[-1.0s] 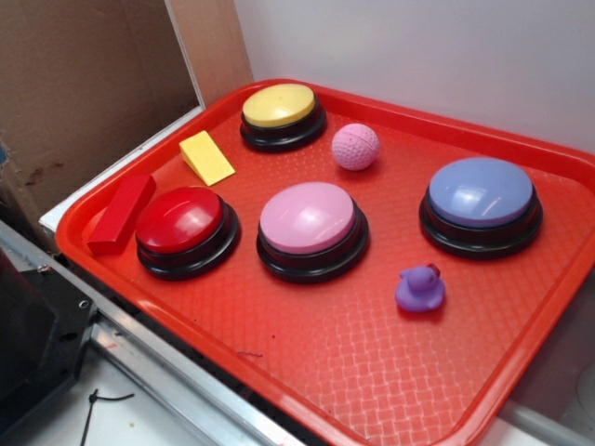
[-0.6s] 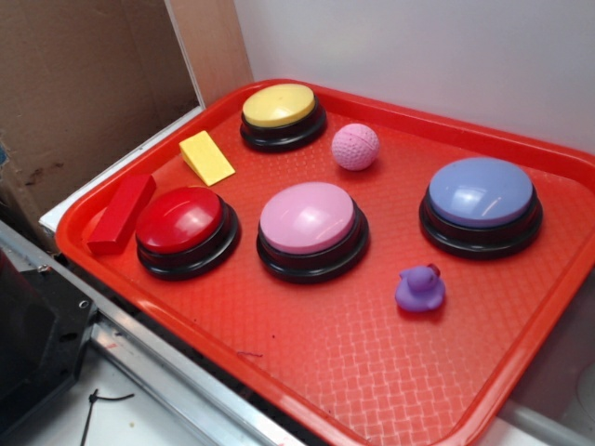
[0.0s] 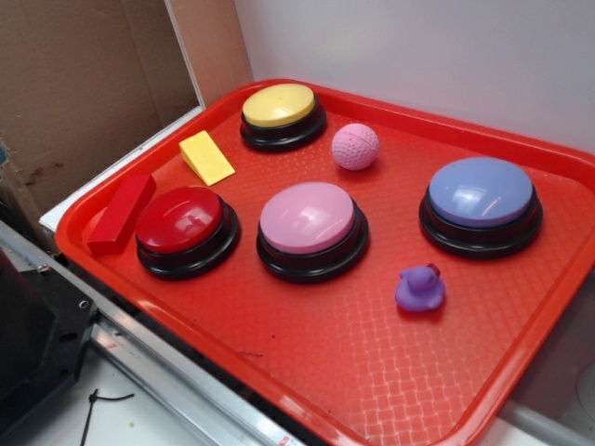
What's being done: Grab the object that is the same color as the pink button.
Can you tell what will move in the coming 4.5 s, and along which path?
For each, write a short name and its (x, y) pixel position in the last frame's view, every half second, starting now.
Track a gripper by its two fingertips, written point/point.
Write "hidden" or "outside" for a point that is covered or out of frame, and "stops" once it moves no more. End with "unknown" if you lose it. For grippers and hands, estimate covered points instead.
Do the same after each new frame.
pink golf ball: (355, 147) (355, 147) (355, 147) (355, 147) (355, 147) (355, 147) (350, 149) (343, 152) hidden hidden
black robot gripper: outside (259, 1)/(307, 12) (262, 6)/(317, 33) (315, 82)/(354, 121) (329, 97)/(367, 141) (346, 110)/(384, 153) (337, 129)/(371, 166) (320, 149)/(349, 180) outside outside

